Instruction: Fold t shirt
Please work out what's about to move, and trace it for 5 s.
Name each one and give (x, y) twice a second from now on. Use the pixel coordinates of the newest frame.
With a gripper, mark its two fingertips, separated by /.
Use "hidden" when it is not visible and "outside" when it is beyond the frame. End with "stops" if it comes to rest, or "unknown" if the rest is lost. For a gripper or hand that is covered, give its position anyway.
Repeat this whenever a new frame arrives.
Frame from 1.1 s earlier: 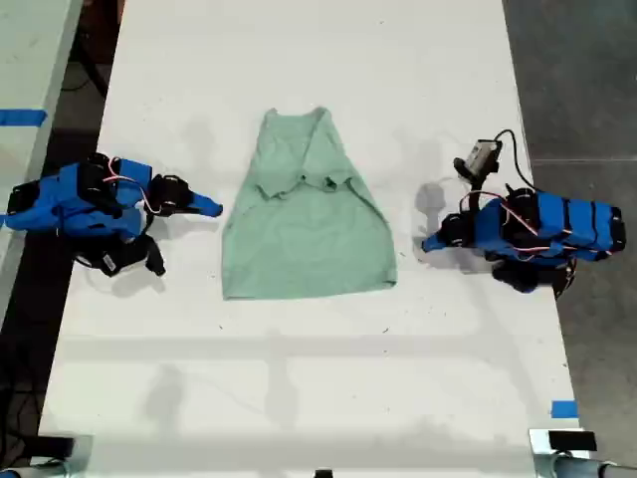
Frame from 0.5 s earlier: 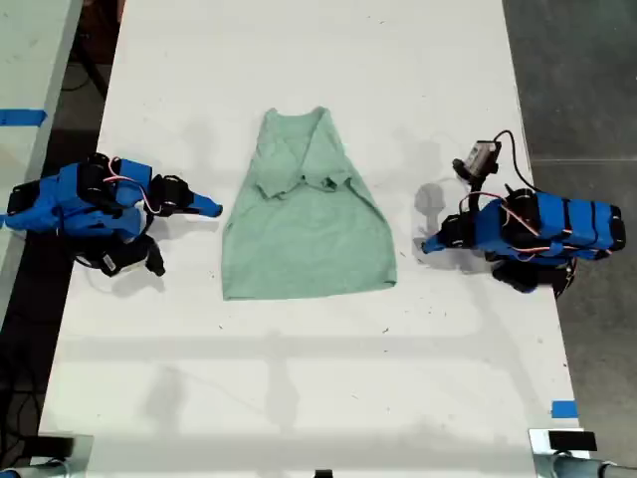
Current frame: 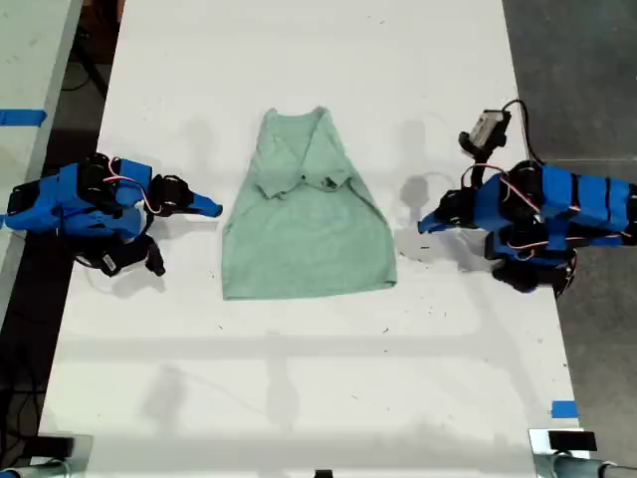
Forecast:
light green t-shirt: (305, 218) (312, 219) (319, 221) (324, 222) (317, 221) stops
robot's right gripper: (426, 228)/(430, 229) (399, 233)/(418, 233) (407, 237)/(409, 237) (369, 230)/(371, 230) (333, 248)/(340, 246) (370, 229)/(380, 227) (422, 244)/(424, 244) stops

